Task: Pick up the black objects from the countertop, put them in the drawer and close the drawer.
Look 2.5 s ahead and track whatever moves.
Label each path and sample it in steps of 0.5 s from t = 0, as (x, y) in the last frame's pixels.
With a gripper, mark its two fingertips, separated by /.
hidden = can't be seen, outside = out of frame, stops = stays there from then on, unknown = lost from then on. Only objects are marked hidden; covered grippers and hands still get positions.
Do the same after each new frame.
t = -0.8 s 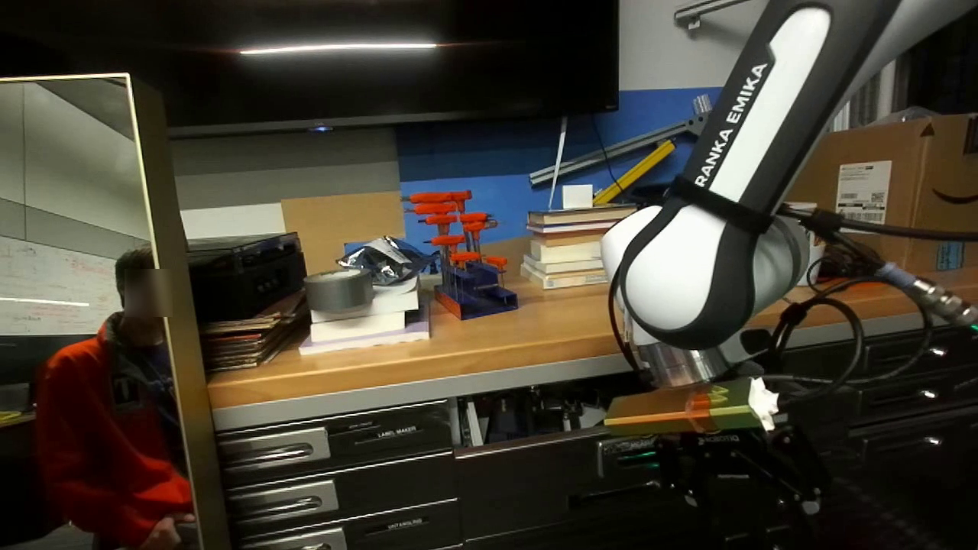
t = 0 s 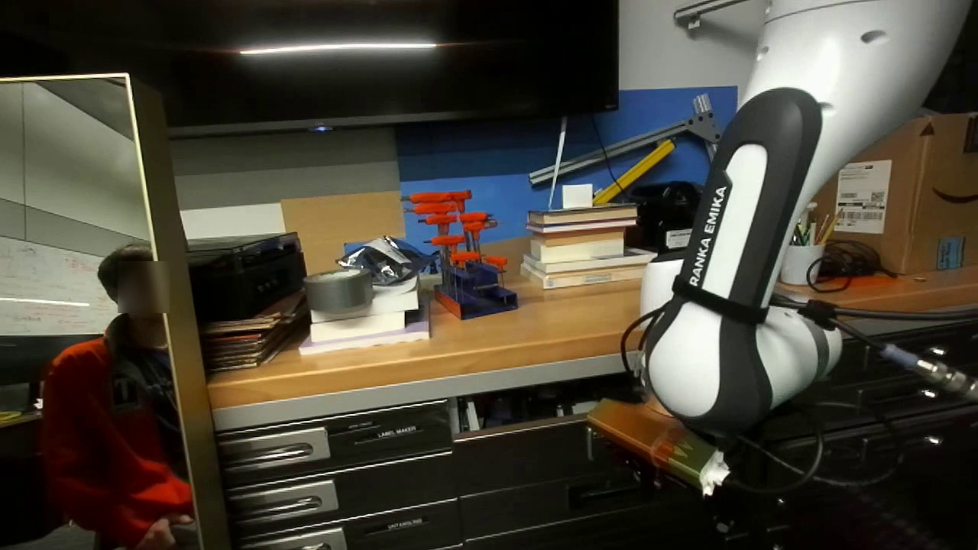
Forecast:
black metal drawer: (627, 429) (615, 409) (611, 402) stops
gripper: (712, 540)/(648, 501) (645, 515)/(598, 471) (603, 508)/(561, 468) (671, 509)/(615, 482) (774, 487)/(696, 486) (787, 404)/(713, 428)

